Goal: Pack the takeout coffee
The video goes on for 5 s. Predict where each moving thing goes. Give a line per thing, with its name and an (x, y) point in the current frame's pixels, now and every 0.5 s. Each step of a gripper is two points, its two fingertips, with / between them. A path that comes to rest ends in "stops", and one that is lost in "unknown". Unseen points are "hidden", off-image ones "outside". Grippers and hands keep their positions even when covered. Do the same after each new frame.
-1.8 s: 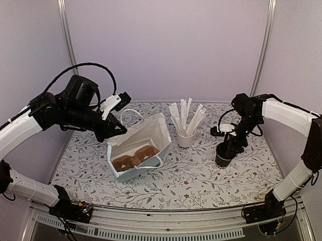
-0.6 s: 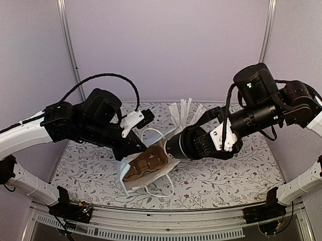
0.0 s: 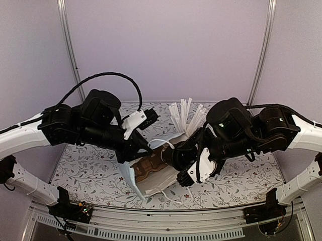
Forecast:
light blue paper bag: (153, 167) (152, 168) (152, 168) (153, 167) (153, 165) (152, 162) (150, 160) (148, 167) (148, 172) stops
black lidded coffee cup: (176, 156) (161, 158) hidden hidden hidden hidden hidden (156, 172) (155, 177) stops
brown cardboard cup carrier: (150, 164) (149, 166) (149, 166) (149, 166) (149, 167) (150, 168) (149, 170) (146, 178) (146, 185) hidden hidden
robot's left gripper: (149, 146)/(153, 153) (121, 113)/(131, 125) (120, 126)/(132, 129) (131, 135)/(140, 138) (136, 140)/(144, 142) (136, 140)/(144, 143) (135, 137)/(142, 140) (129, 133)/(138, 136) (127, 133)/(136, 137) (126, 132)/(135, 136) (114, 117)/(120, 123)
robot's right gripper: (191, 166)/(178, 148) (174, 168)/(161, 150) (169, 174)/(157, 157) (167, 171)/(156, 155) (166, 167)/(156, 151) (162, 164)/(154, 148) (157, 166)/(149, 150) (158, 175)/(150, 160) (161, 184)/(154, 169) (160, 182)/(154, 168) (158, 181)/(154, 167)

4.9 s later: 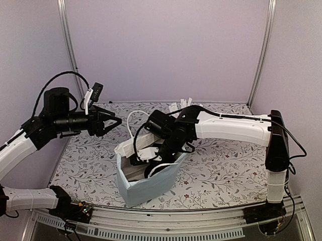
light blue paper bag: (149, 171) (149, 170) (149, 170) (149, 170) (148, 170) (149, 170) (150, 170) (150, 170) (144, 159) (135, 147) (140, 153)
black lidded coffee cup: (154, 175) (154, 174) (153, 174) (153, 174) hidden hidden hidden hidden (144, 159) (140, 150) (145, 153)
brown cardboard cup carrier: hidden hidden hidden hidden hidden hidden hidden hidden (133, 162) (130, 155) (134, 160)
robot's left gripper: (115, 115)/(122, 122) (120, 133)/(125, 138) (126, 137)/(131, 142) (125, 136)/(130, 143) (130, 147)/(131, 148) (130, 146)/(130, 146) (130, 146)/(130, 146) (130, 145)/(130, 145) (126, 138)/(126, 138) (115, 129)/(115, 129) (124, 142)/(124, 142)
robot's right gripper: (158, 181)/(154, 167) (156, 180)/(153, 166) (155, 180)/(152, 165) (155, 180)/(152, 165) (155, 180)/(152, 165) (157, 182)/(153, 166) (158, 183)/(152, 167) (157, 186)/(147, 163) (146, 180)/(137, 154) (142, 153)/(136, 125) (161, 121)/(161, 94)

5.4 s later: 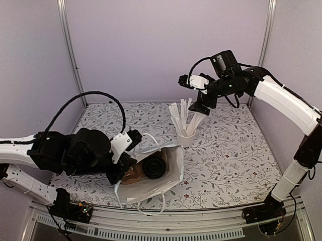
light blue paper bag: (150, 174) (143, 155) (135, 139) (129, 136) (127, 133) stops
black lidded coffee cup: (154, 167) (148, 153) (142, 143) (136, 143) hidden hidden hidden hidden hidden hidden hidden
brown cardboard cup carrier: (142, 171) (137, 161) (131, 152) hidden hidden hidden hidden hidden hidden hidden hidden
white wrapped straw: (187, 119) (187, 119) (187, 119) (187, 119) (186, 120) (184, 122) (185, 125) (189, 125) (173, 104) (157, 81) hidden
white paper cup of straws: (186, 140) (186, 140) (186, 140) (186, 140) (186, 140) (186, 140) (186, 142) (188, 147) stops
robot's left gripper: (135, 161)/(135, 161) (134, 157)/(134, 157) (119, 131)/(119, 131) (114, 122)/(121, 126) (103, 106)/(117, 113) (100, 104)/(113, 112) (94, 102)/(108, 109) (86, 102)/(100, 106) (78, 104)/(93, 107) (77, 108)/(92, 111) (78, 115)/(93, 118)
robot's right gripper: (189, 110)/(194, 88) (191, 115)/(194, 94) (191, 121)/(192, 102) (191, 134)/(191, 119) (184, 138)/(185, 127) (181, 130)/(182, 127) (184, 121)/(184, 121) (189, 104)/(189, 104) (192, 80)/(192, 80) (174, 55)/(174, 55) (121, 95)/(125, 82)

